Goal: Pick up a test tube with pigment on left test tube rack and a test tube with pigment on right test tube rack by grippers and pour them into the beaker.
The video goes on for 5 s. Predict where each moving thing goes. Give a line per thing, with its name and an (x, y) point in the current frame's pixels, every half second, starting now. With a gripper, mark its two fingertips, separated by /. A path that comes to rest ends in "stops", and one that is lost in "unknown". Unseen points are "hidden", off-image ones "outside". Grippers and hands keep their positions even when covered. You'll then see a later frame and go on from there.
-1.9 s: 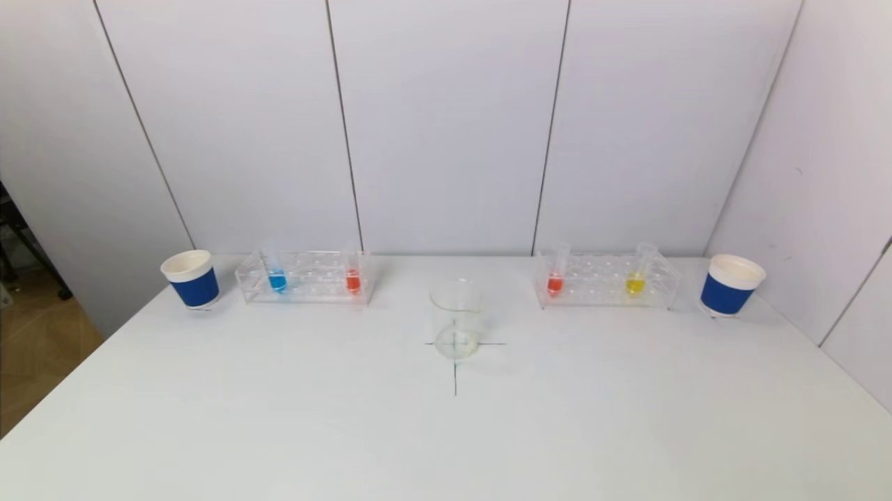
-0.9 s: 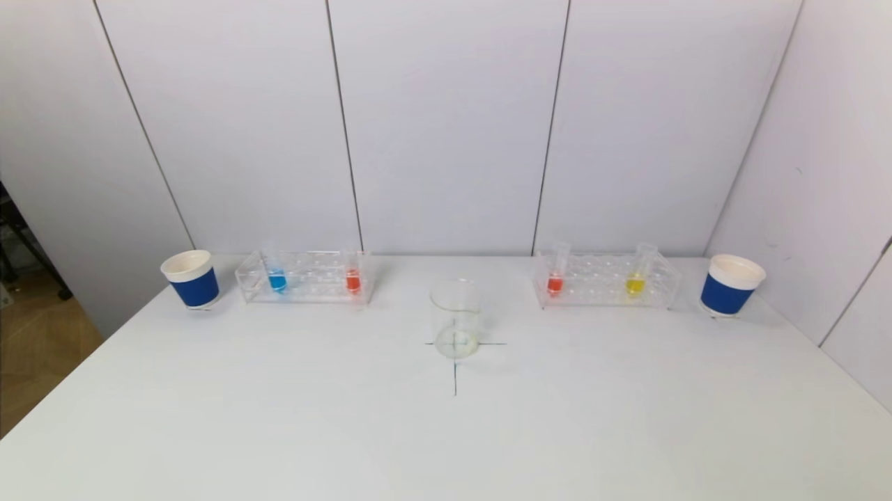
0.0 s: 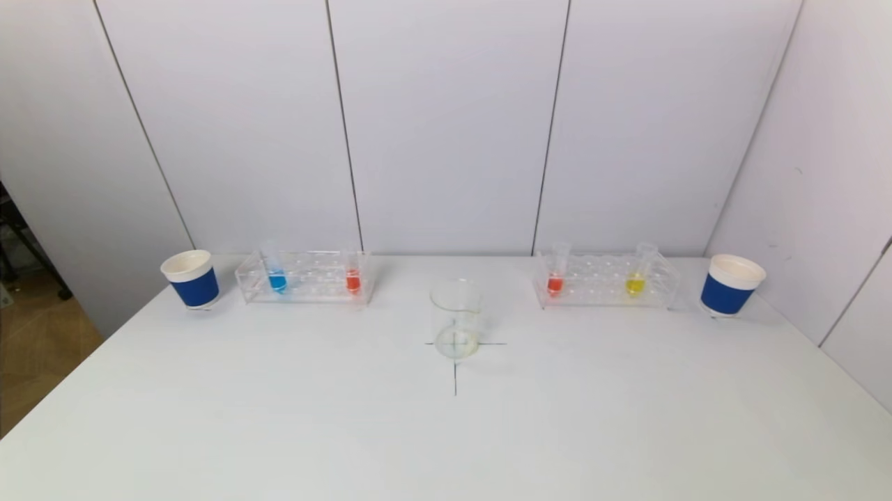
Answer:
robot's right gripper: outside (822, 249)/outside (736, 229)/(820, 229) (690, 235)/(764, 237) (666, 242)/(735, 245) (647, 260)/(711, 263) (639, 267)/(701, 271) (635, 267)/(695, 272) (631, 262)/(689, 266) (628, 258)/(685, 263) (625, 252)/(681, 256)

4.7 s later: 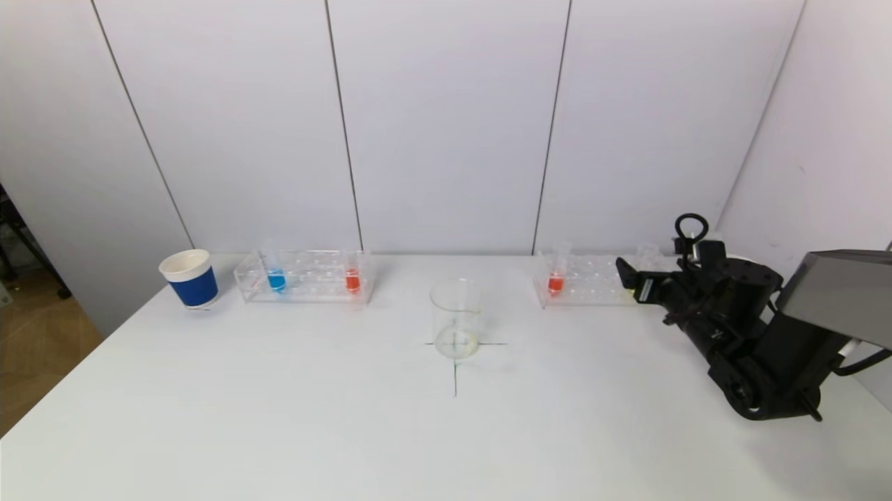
robot's right gripper: (627, 256)/(685, 261) (624, 251)/(680, 256) (622, 249)/(678, 253) (622, 247)/(677, 252) (623, 245)/(678, 250) (622, 246)/(676, 251) (622, 248)/(676, 253) (622, 249)/(676, 254) (621, 249)/(675, 254) (620, 250)/(673, 255) (637, 251)/(655, 253)

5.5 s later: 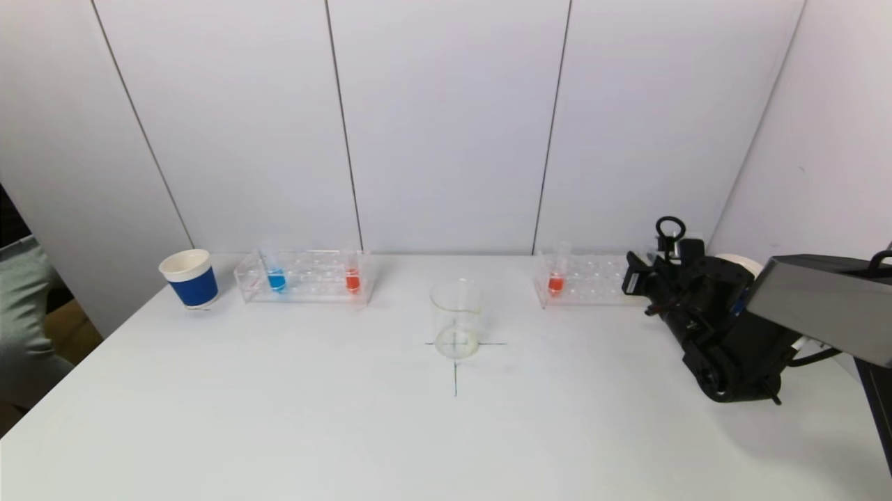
test tube with yellow pigment: (643, 270) (644, 269) (650, 259) (657, 249) (664, 235) (671, 216) (662, 184) (615, 169) (584, 177) (555, 187) (525, 196)
robot's right gripper: (639, 251)/(653, 252) (640, 251)/(654, 252) (646, 242)/(661, 243) (653, 231)/(669, 233) (662, 220)/(678, 221) (667, 199)/(684, 200) (657, 164)/(675, 163) (610, 146)/(628, 142) (570, 152)/(587, 145) (544, 155)/(559, 145) (506, 178)/(519, 166)

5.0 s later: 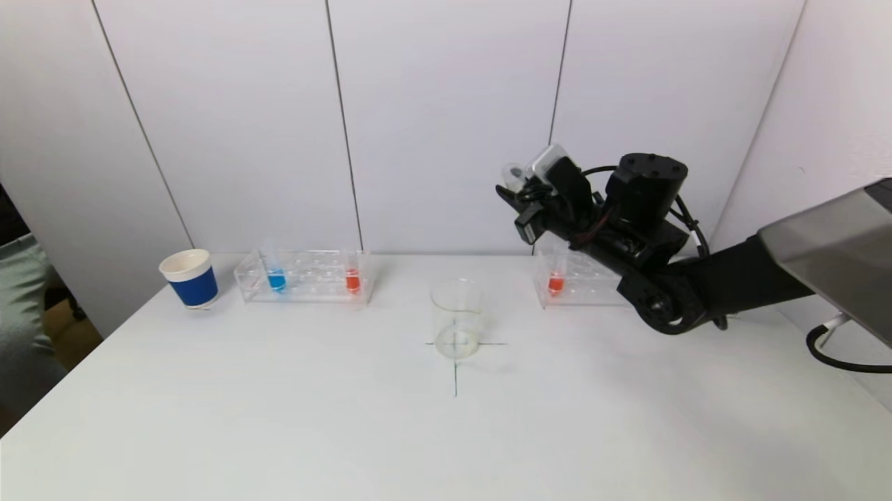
test tube with yellow pigment: (525, 196) (514, 207) (507, 220) (497, 231) (491, 246) (489, 252) (487, 256) (486, 258) (483, 259) stops
robot's right gripper: (506, 178)/(519, 166) (489, 189)/(501, 176) (483, 207)/(493, 192) (471, 220)/(480, 204) (469, 239)/(477, 223) (467, 248)/(474, 232) (467, 253)/(473, 237) (471, 256)/(476, 241) (467, 259)/(472, 244) stops

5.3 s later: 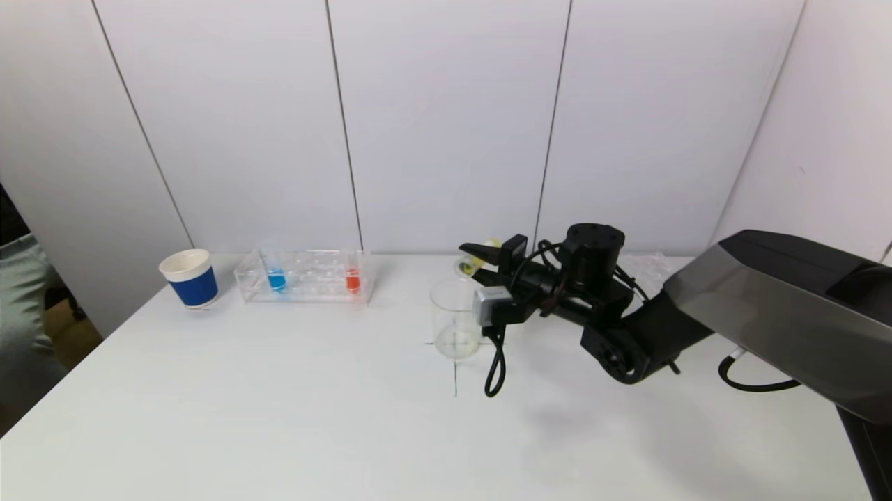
test tube with yellow pigment: (478, 257) (477, 257) (475, 256) (475, 255) (475, 253) (475, 248) (472, 246) (476, 238) (485, 214) (511, 177) (570, 163)
robot's right gripper: (463, 257)/(465, 242) (465, 255)/(465, 240) (465, 254)/(465, 241) (465, 254)/(464, 241) (466, 253)/(464, 240) (467, 248)/(463, 236) (461, 246)/(456, 234) (462, 241)/(460, 227) (468, 206)/(474, 190) (487, 160)/(503, 149) (540, 136)/(560, 131)

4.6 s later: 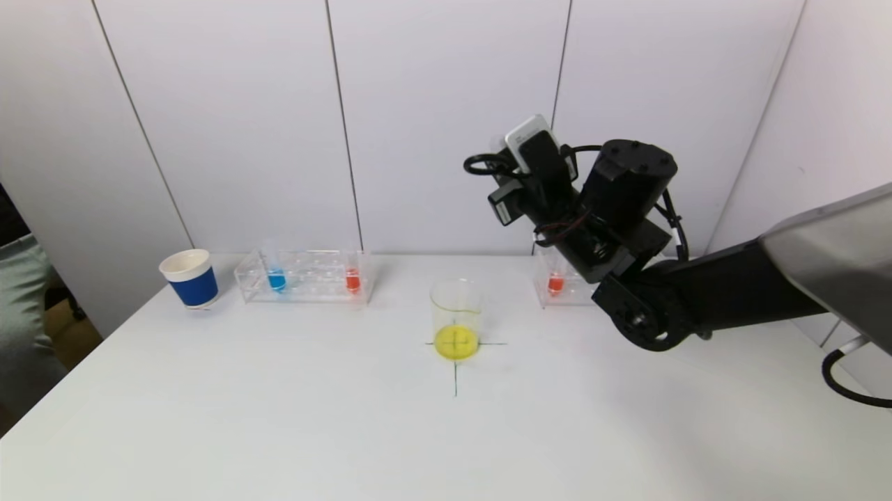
test tube with yellow pigment: (517, 170) (584, 162) (657, 159) (720, 185) (747, 211) (746, 224) (746, 237) (744, 250) (740, 259) stops
robot's right gripper: (497, 152)/(514, 142) (556, 128)/(576, 125) (652, 132)/(673, 133) (723, 166)/(744, 169) (748, 186)/(767, 190) (743, 207)/(761, 210) (750, 214)/(766, 218) (749, 227)/(765, 231) (746, 235)/(763, 239) stops

